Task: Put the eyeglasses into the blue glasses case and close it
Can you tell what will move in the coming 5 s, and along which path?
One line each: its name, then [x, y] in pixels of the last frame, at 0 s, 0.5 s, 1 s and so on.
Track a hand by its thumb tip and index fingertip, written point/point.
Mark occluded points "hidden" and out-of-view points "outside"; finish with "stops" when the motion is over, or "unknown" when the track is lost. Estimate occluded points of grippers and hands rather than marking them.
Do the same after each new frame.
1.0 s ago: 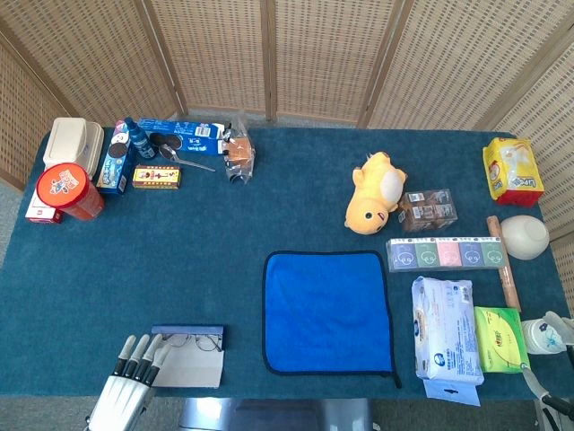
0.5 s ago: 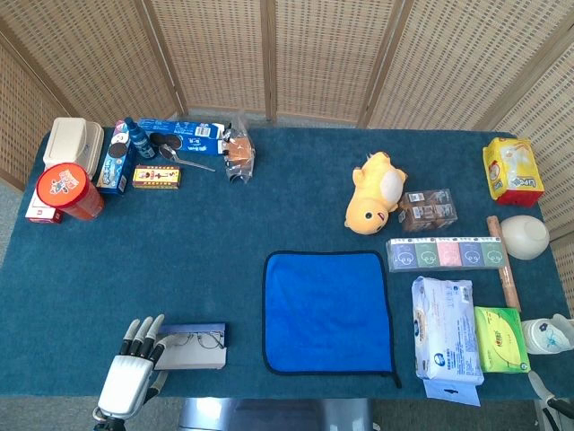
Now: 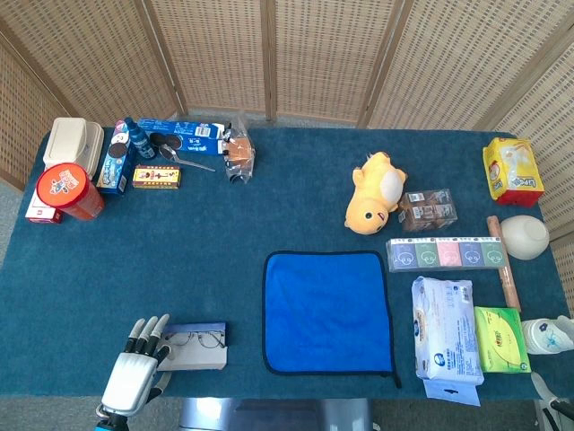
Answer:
blue glasses case: [190, 347] [192, 348] [193, 339] [195, 326] [197, 322] stops
thin-framed eyeglasses: [195, 339] [196, 336] [198, 330] [198, 323] hidden hidden hidden hidden hidden hidden hidden
left robot hand: [169, 372]/[167, 315] [167, 376]/[170, 321] [166, 362]/[166, 308] [168, 338]/[164, 289] [167, 315]/[166, 273] [165, 306]/[166, 265] [170, 301]/[169, 257] [180, 329]/[179, 281] [184, 349]/[187, 302] [187, 348]/[191, 301] [188, 339]/[194, 295]
right robot hand: [533, 374]/[552, 321] [534, 375]/[553, 322] [534, 375]/[555, 323] [538, 375]/[561, 324] [545, 377]/[567, 326] [544, 377]/[568, 326] [539, 375]/[563, 323] [533, 374]/[554, 320] [535, 380]/[549, 323] [537, 380]/[553, 324] [544, 382]/[565, 328]

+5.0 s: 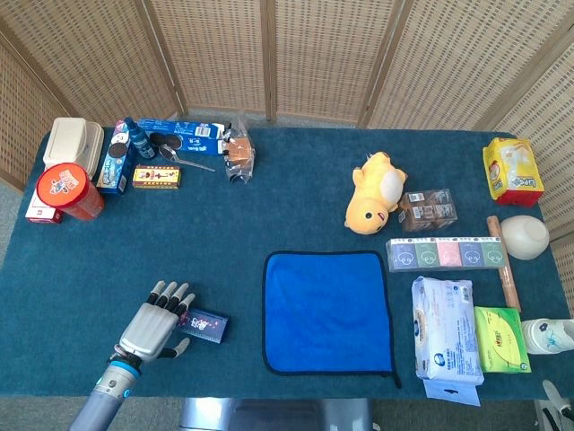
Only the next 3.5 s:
blue glasses case: [195, 321] [194, 319] [199, 291] [209, 273] [213, 270] stops
left robot hand: [188, 339]/[194, 295] [198, 332]/[196, 276] [204, 303]/[200, 248] [214, 284]/[215, 240] [204, 287]/[205, 243] [154, 312]/[146, 264] [101, 345]/[84, 295] [76, 350]/[53, 302]
right robot hand: [544, 382]/[565, 328] [554, 384]/[572, 334] [552, 384]/[572, 331] [549, 382]/[570, 328] [537, 374]/[556, 317] [521, 357]/[535, 298] [496, 339]/[503, 281] [481, 330]/[487, 272]

